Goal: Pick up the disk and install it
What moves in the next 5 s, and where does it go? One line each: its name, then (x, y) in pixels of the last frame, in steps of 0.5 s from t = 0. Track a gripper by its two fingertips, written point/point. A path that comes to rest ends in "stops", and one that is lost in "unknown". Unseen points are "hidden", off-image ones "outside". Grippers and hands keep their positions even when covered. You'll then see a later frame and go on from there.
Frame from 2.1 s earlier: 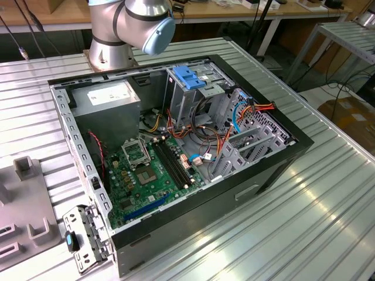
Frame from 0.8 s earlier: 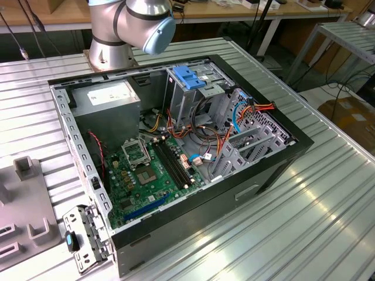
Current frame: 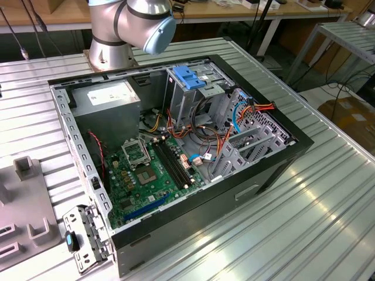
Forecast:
hard disk in blue caddy: (1, 92) (2, 89) (3, 87) (5, 82) (8, 75) (9, 71) (11, 67) (13, 62) (14, 58) (16, 56) (18, 55)

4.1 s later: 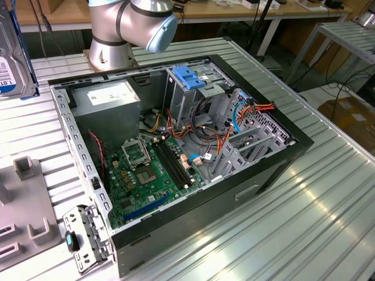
hard disk in blue caddy: (15, 57) (17, 56) (19, 55) (21, 53) (23, 52) (26, 51) (28, 51) (31, 50) (33, 50) (37, 49) (41, 49)
gripper: outside outside outside outside outside outside outside outside outside outside (2, 27)/(5, 39)

